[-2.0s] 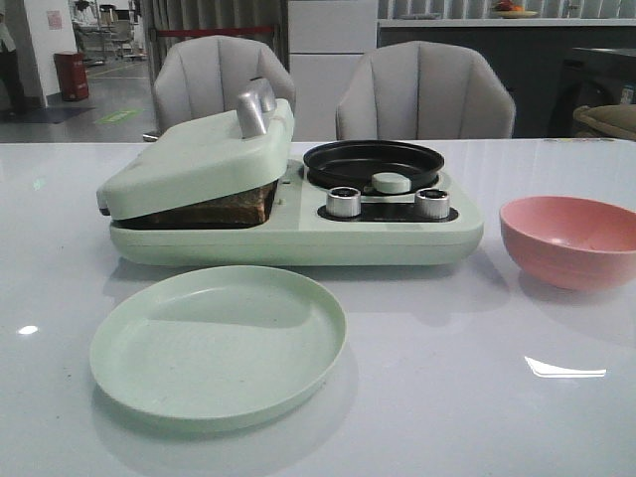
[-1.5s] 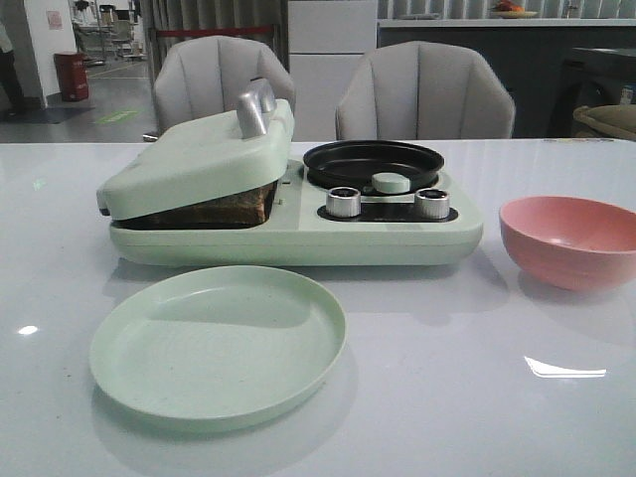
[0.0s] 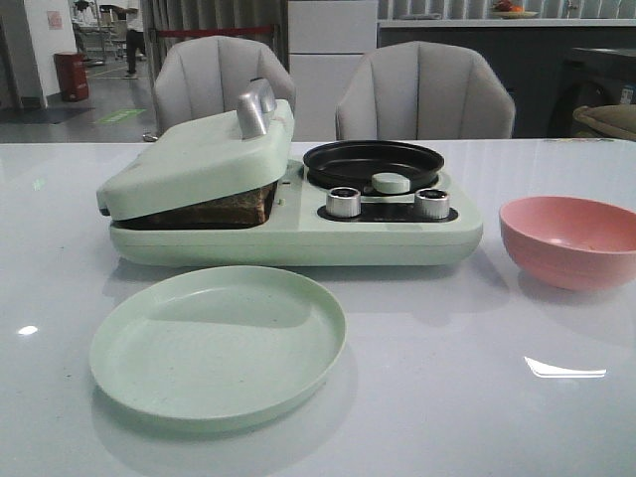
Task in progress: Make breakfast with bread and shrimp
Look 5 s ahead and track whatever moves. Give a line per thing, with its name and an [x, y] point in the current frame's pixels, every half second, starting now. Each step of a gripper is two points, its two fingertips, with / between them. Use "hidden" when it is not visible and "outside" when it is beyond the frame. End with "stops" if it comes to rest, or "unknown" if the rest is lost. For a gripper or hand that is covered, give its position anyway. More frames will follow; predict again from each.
pink bowl: [573, 241] [573, 241] [573, 241] [573, 241] [573, 241] [571, 238] [548, 187] [512, 104] [424, 35] [392, 52] [381, 63]
orange shrimp: hidden hidden hidden hidden hidden hidden hidden [491, 100] [409, 56] [369, 87] [366, 113]
orange shrimp: hidden hidden hidden hidden hidden hidden hidden [517, 100] [427, 53] [394, 96] [382, 140]
robot's right gripper: outside outside outside outside outside [618, 240]/outside [623, 222]/outside [575, 113]/[593, 117] [457, 38]/[473, 40] [433, 28]/[449, 25] [394, 60]/[406, 46]

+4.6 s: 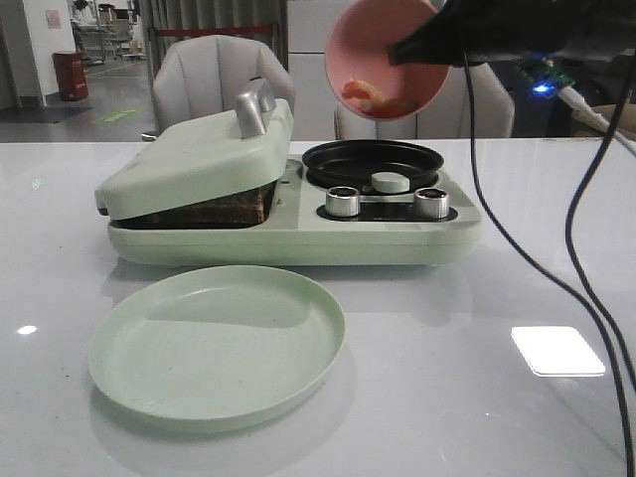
pink bowl: [388, 58] [379, 64] [375, 57] [379, 19] [478, 12] [575, 90] [568, 217] [572, 242] [577, 243] stops
orange shrimp: [364, 95] [366, 116] [387, 153] [396, 165] stops
orange shrimp: [391, 106] [380, 147] [379, 175] stops
robot's right gripper: [425, 41]/[441, 37] [394, 52]/[406, 38] [400, 16]/outside [425, 15]/[441, 17] outside outside [629, 223]/outside [634, 231]/outside [631, 8]/outside outside outside

